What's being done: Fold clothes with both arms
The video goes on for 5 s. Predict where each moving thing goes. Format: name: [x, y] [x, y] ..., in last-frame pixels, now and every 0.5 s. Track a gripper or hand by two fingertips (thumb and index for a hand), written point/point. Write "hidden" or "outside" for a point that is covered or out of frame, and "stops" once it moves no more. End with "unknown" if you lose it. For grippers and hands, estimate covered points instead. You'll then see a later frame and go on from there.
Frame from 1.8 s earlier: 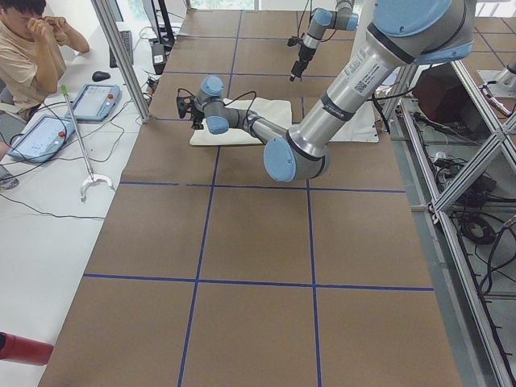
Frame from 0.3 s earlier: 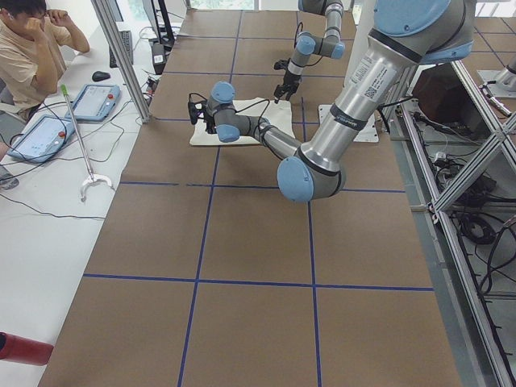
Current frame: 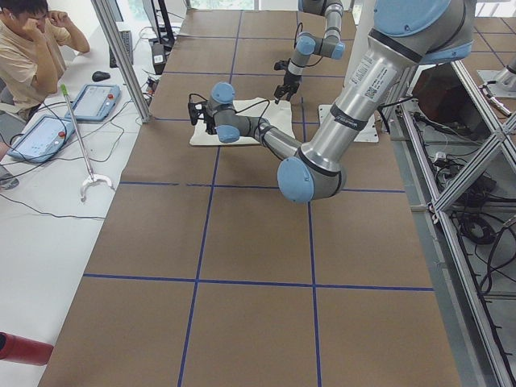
robot's left gripper: [207, 131]/[206, 123] [208, 132]/[206, 124] [208, 132]/[206, 124] [208, 132]/[207, 124] [211, 130]/[209, 122] [222, 124]/[220, 115] [258, 127]/[253, 118] [285, 136]/[278, 126] [297, 141]/[290, 132] [300, 144]/[294, 135] [299, 144]/[295, 138]
robot's right gripper: [277, 105]/[287, 102] [277, 107]/[287, 103] [280, 107]/[286, 105] [281, 107]/[282, 107] [279, 105]/[279, 105] [284, 99]/[284, 99] [290, 98]/[291, 98] stops

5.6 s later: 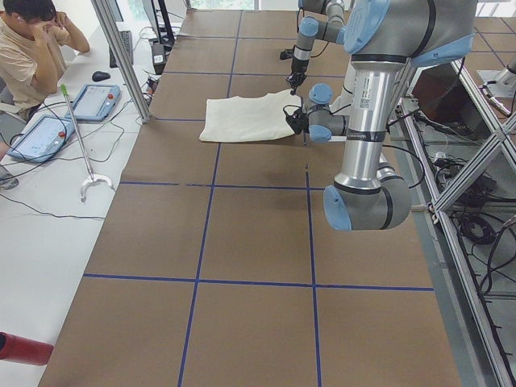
cream cloth garment: [251, 118] [249, 118] [248, 118] [247, 118] [245, 119] [242, 119] [239, 119] stops
human hand on the left: [36, 27]/[44, 23] [31, 27]/[39, 22] [27, 27]/[34, 20] [22, 27]/[29, 18] [26, 27]/[33, 19] [29, 26]/[36, 19] [31, 25]/[38, 19] [34, 24]/[41, 19] [27, 25]/[35, 19] [26, 25]/[35, 18] [31, 23]/[38, 16]
human hand on the right: [55, 19]/[53, 14] [51, 18]/[49, 12] [47, 17]/[44, 11] [43, 16]/[40, 10] [43, 17]/[40, 11] [45, 18]/[41, 12] stops
robot's left gripper: [300, 128]/[300, 127] [299, 105]/[299, 104] [278, 105]/[278, 105] [267, 112]/[267, 112] [255, 121]/[255, 120] [241, 120]/[240, 120] [230, 120]/[230, 120] [220, 124]/[220, 123] [200, 126]/[197, 118] [201, 123]/[199, 116] [211, 128]/[211, 128]
robot's right gripper: [293, 95]/[293, 95] [291, 79]/[291, 78] [271, 77]/[271, 77] [258, 80]/[259, 80] [251, 88]/[251, 88] [240, 89]/[240, 89] [232, 92]/[232, 92] [229, 94]/[229, 94] [215, 94]/[222, 92] [212, 92]/[225, 88] [223, 101]/[229, 99]

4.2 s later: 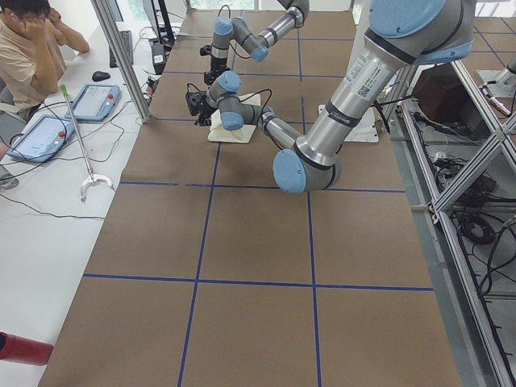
human hand on the left: [23, 26]/[32, 19] [28, 24]/[36, 17] [32, 22]/[40, 15] [37, 20]/[43, 14] [37, 22]/[44, 16] [38, 24]/[45, 17] [41, 24]/[48, 18] stops
human hand on the right: [48, 16]/[44, 10] [48, 17]/[44, 12] [48, 19]/[44, 13] [48, 20]/[44, 14] [48, 22]/[44, 16] [49, 23]/[45, 18] [52, 25]/[48, 19] stops
robot's left gripper: [196, 123]/[194, 115] [205, 126]/[203, 119] [214, 130]/[214, 130] [231, 132]/[231, 131] [243, 128]/[243, 128] [255, 129]/[255, 129] [260, 133]/[260, 133] [267, 132]/[267, 132] [267, 117]/[267, 117] [259, 121]/[259, 121] [248, 131]/[248, 131]
robot's right gripper: [211, 91]/[220, 88] [214, 95]/[227, 91] [226, 102]/[228, 101] [227, 104]/[227, 104] [225, 106]/[225, 106] [225, 106]/[225, 106] [225, 106]/[225, 106] [224, 104]/[224, 104] [224, 88]/[225, 88] [221, 81]/[229, 79] [220, 78]/[233, 75]

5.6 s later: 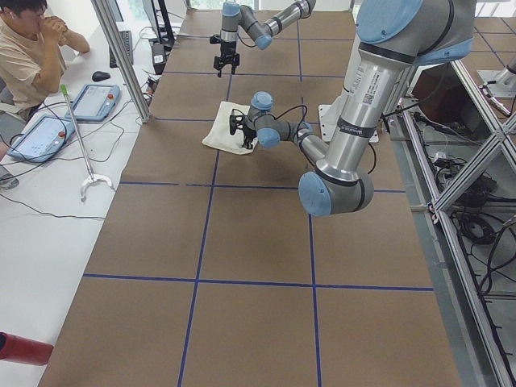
robot's left gripper: [244, 149]/[244, 149] [247, 139]/[247, 139] [247, 128]/[247, 128] [225, 154]/[225, 154] [191, 215]/[196, 208] [190, 253]/[203, 227] [198, 251]/[209, 224] [203, 259]/[211, 231] [207, 267]/[217, 240] stops
robot's right gripper: [220, 78]/[233, 76] [220, 78]/[233, 76] [220, 68]/[232, 66] [226, 43]/[233, 38] [233, 15]/[236, 9] [242, 9]/[244, 3] [246, 11]/[247, 5] [249, 18]/[250, 11] [251, 19]/[252, 12] [253, 18]/[254, 12] [255, 19]/[256, 12]

